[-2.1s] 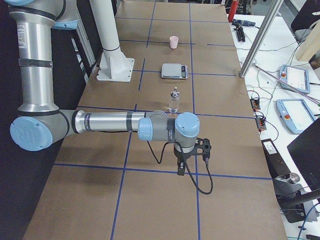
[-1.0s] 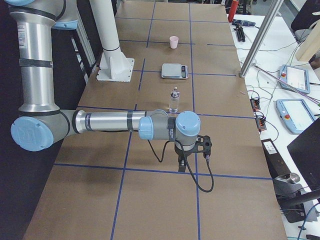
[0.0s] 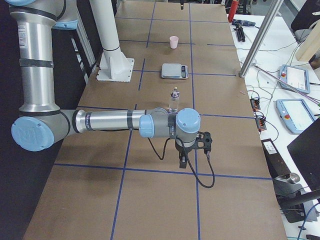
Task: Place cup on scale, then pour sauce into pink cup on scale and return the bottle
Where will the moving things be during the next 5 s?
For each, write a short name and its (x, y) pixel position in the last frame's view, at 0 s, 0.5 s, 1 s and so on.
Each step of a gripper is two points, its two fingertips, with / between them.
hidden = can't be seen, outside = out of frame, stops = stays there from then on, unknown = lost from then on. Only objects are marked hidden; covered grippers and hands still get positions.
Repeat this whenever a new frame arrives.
pink cup: (174, 42) (174, 42) (174, 42) (174, 42) (174, 42) (174, 42) (174, 42) (176, 39) (177, 37) (178, 47) (178, 58)
robot's left gripper: (182, 6)/(182, 9) (178, 19)/(180, 22) (173, 30)/(175, 34) (173, 33)/(176, 38) (174, 35)/(176, 39) (173, 36)/(175, 40) (174, 39)/(174, 40) (173, 36)/(173, 36) (176, 34)/(176, 34) (180, 44)/(180, 44) (177, 56)/(177, 56)
robot's right gripper: (182, 147)/(182, 165) (182, 145)/(183, 162) (182, 144)/(183, 161) (182, 143)/(183, 160) (182, 142)/(182, 159) (182, 142)/(182, 159) (182, 141)/(182, 158) (184, 138)/(184, 155) (186, 131)/(186, 147) (186, 128)/(186, 144) (187, 127)/(186, 144)

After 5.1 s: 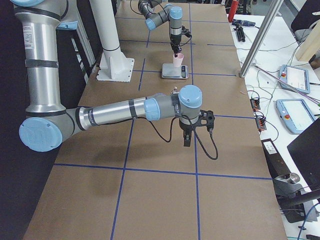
pink cup: (178, 60) (176, 62) (173, 63) stops
robot's left gripper: (176, 57)/(176, 57) (172, 59)/(173, 60) (171, 60)/(172, 60) (169, 53)/(173, 59) (172, 38)/(175, 43) (182, 21)/(185, 26) (188, 14)/(188, 19) (189, 11)/(188, 16) (189, 9)/(188, 15) (192, 2)/(188, 8) outside/(188, 4)
robot's right gripper: (187, 127)/(187, 144) (187, 127)/(187, 143) (187, 124)/(187, 141) (183, 96)/(181, 110) (174, 80)/(170, 92) (160, 72)/(158, 82) (159, 80)/(159, 92) (164, 88)/(165, 99) (166, 93)/(168, 104) (167, 94)/(170, 104) (168, 95)/(171, 105)

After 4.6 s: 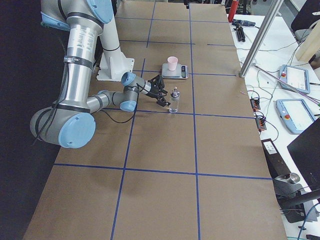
clear glass sauce bottle: (174, 101) (174, 101) (174, 101) (174, 101) (174, 101) (174, 100) (175, 98) (176, 96) (178, 88) (181, 80) (183, 72)
robot's left gripper: (192, 1)/(188, 7) outside/(188, 4) outside/(188, 2) stops
robot's right gripper: (167, 94)/(170, 104) (168, 96)/(171, 105) (169, 96)/(172, 105) (171, 97)/(174, 106) (173, 99)/(176, 107) (175, 100)/(179, 108) (176, 98)/(180, 106) (178, 96)/(181, 102) (180, 86)/(183, 93) (182, 75)/(185, 81) (185, 74)/(189, 77)

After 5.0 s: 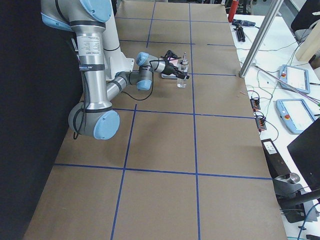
clear glass sauce bottle: (183, 72) (182, 69) (181, 65) (180, 65) (179, 68) (179, 68) (180, 67) (181, 68) (181, 67) (181, 65) (180, 64)
robot's left gripper: outside/(188, 0) outside outside outside outside stops
robot's right gripper: (185, 74)/(189, 77) (188, 71)/(193, 72) (187, 69)/(191, 67) (182, 70)/(185, 67) (182, 73)/(184, 68) (183, 71)/(185, 65) (185, 69)/(186, 63) (185, 71)/(186, 64) (185, 70)/(186, 63) (185, 69)/(186, 61) (185, 67)/(185, 59)

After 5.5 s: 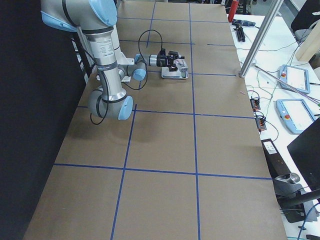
clear glass sauce bottle: (179, 63) (179, 63) (179, 63) (179, 64) (179, 64) (179, 64) (179, 62) (179, 63) (183, 75) (185, 86) (186, 93)
robot's right gripper: (185, 67)/(185, 59) (184, 66)/(184, 58) (184, 66)/(184, 58) (184, 67)/(184, 59) (183, 67)/(184, 60) (183, 67)/(184, 61) (183, 63)/(185, 60) (183, 64)/(184, 64) (185, 78)/(187, 81) (190, 88)/(191, 93) (190, 92)/(190, 99)

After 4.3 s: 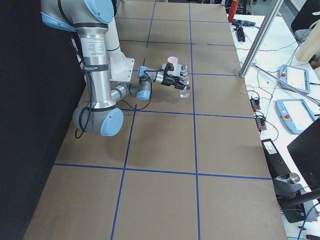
clear glass sauce bottle: (185, 83) (185, 89) (186, 96) (185, 99) (185, 101) (185, 104) (184, 104) stops
robot's right gripper: (188, 85)/(190, 89) (190, 90)/(191, 96) (190, 95)/(189, 103) (190, 102)/(189, 109) (190, 101)/(189, 109) (189, 103)/(188, 110) (188, 103)/(187, 111) (188, 104)/(187, 111) (187, 104)/(186, 113) (186, 101)/(185, 110) (181, 102)/(181, 111)

